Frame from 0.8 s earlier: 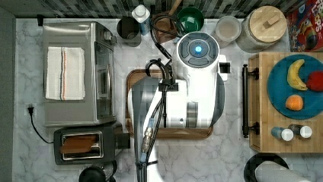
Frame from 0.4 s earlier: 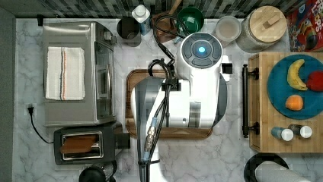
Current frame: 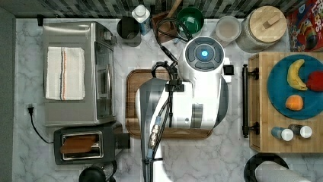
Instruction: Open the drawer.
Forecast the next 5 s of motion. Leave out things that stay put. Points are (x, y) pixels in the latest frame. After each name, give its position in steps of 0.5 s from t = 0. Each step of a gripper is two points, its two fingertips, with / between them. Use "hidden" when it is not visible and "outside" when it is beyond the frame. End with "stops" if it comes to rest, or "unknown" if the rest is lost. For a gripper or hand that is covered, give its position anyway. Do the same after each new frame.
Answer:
wooden drawer with black handle: (284, 102) (284, 102) (284, 102) (284, 102) (284, 102) (284, 102) (284, 102) (284, 102) (284, 102) (282, 102) (260, 102)
gripper: (199, 91)/(180, 74) (213, 90)/(189, 81) (232, 88)/(208, 86) (253, 96)/(230, 93) (260, 93)/(236, 90) (257, 89)/(235, 87) (250, 96)/(229, 94) (250, 98)/(229, 93) (249, 97)/(229, 93) (247, 98)/(227, 91) (222, 95)/(203, 89)

